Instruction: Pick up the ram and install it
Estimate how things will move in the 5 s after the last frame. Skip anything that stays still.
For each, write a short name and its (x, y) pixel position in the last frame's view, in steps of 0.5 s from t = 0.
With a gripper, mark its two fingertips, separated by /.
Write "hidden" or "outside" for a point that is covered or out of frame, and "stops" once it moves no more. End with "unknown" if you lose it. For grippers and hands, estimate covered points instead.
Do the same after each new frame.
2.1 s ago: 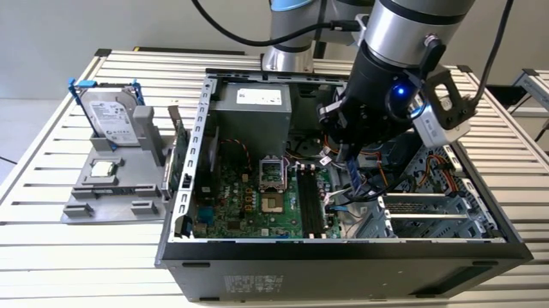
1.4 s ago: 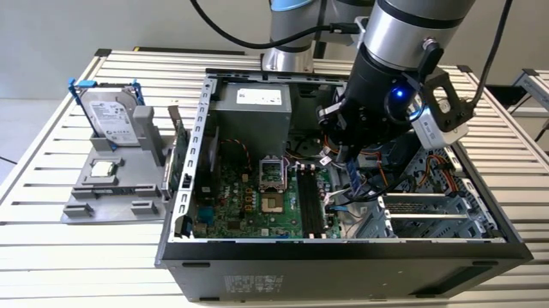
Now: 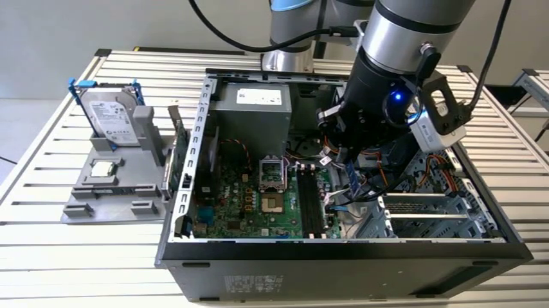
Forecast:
blue RAM stick: (352, 177) (352, 177) (351, 178) (350, 179) (349, 179) (349, 180) (348, 181) (347, 182) (346, 184) (345, 186) (343, 187)
gripper: (348, 159)/(348, 159) (348, 160)/(348, 160) (347, 160)/(347, 160) (346, 161)/(346, 161) (345, 163)/(345, 163) (345, 163)/(345, 163) (345, 164)/(345, 164) (344, 165)/(344, 165) (343, 166)/(343, 166) (342, 169)/(342, 169) (341, 171)/(341, 171)

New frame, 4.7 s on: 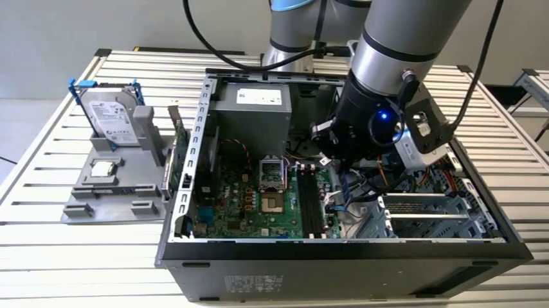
blue RAM stick: (344, 187) (342, 188) (341, 189) (339, 191) (338, 192) (336, 193) (336, 194) (334, 196) stops
gripper: (341, 170)/(341, 170) (340, 171)/(340, 171) (339, 173)/(339, 173) (337, 174)/(337, 174) (335, 175)/(335, 175) (334, 177)/(334, 177) (333, 179)/(333, 179) (332, 181)/(332, 181) stops

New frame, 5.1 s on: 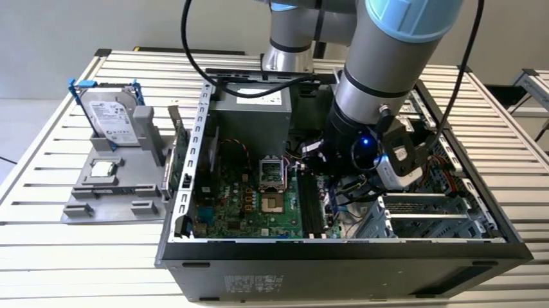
blue RAM stick: (333, 199) (332, 201) (331, 202) (329, 203) (328, 204) (327, 205) stops
gripper: (331, 184)/(331, 184) (330, 186)/(330, 186) (329, 187)/(329, 187) (328, 188)/(328, 188) (327, 189)/(327, 189) (325, 189)/(325, 189) (324, 191)/(324, 191) stops

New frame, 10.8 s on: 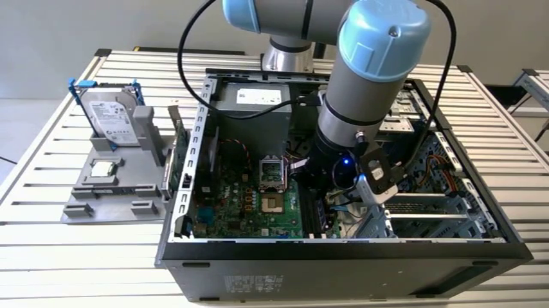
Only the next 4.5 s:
gripper: (319, 196)/(319, 196) (319, 196)/(319, 196) (344, 192)/(297, 193) (344, 192)/(297, 193) (346, 187)/(298, 187) (350, 180)/(300, 181) (327, 183)/(321, 183) stops

